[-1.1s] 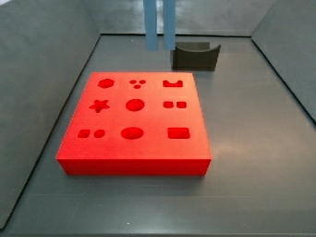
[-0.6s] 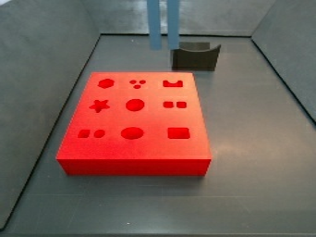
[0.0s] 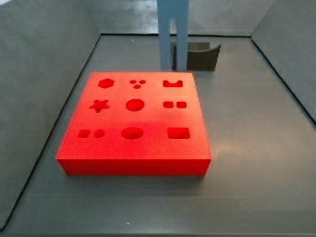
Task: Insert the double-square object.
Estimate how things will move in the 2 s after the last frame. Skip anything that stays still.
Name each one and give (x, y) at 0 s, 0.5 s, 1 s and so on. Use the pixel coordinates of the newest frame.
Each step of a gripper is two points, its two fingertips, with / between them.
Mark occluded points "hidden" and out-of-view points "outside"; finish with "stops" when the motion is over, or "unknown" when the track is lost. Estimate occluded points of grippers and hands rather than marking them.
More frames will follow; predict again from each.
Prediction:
blue double-square peg: (173, 13) (178, 42) (176, 63) (177, 68) (177, 74)
robot gripper: outside (161, 25)/(197, 22) (160, 53)/(194, 52) (161, 58)/(194, 58) (162, 63)/(194, 64)

